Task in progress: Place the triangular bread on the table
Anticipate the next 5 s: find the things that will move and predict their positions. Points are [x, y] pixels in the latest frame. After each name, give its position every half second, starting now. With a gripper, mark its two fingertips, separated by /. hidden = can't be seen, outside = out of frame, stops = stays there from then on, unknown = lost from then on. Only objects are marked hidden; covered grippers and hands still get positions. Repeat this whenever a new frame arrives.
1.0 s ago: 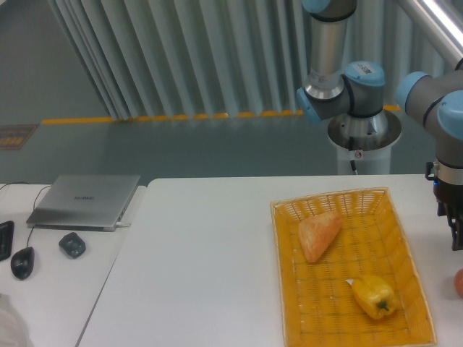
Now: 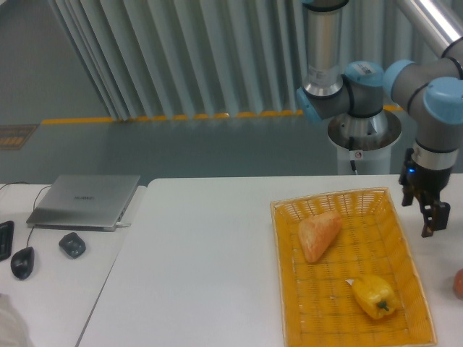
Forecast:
triangular bread: [319, 235] [319, 235] [319, 235] [319, 236] [320, 238] [327, 237] [358, 225] [423, 214] hidden hidden hidden
gripper: [428, 235]/[409, 207] [376, 227]/[352, 203] [336, 228]/[314, 205] [336, 236]/[316, 214] [333, 235]/[324, 225] [330, 234]/[328, 231] [357, 218]/[354, 215] [437, 205]/[434, 202] outside outside outside

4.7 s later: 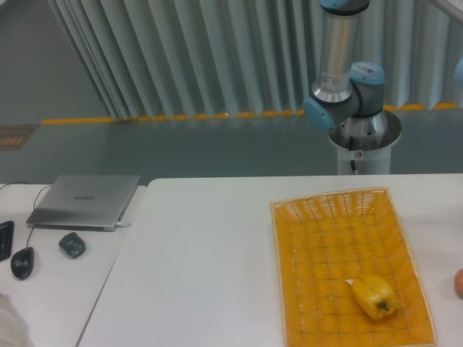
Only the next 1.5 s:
gripper: outside outside outside/[462, 197] outside/[451, 219]

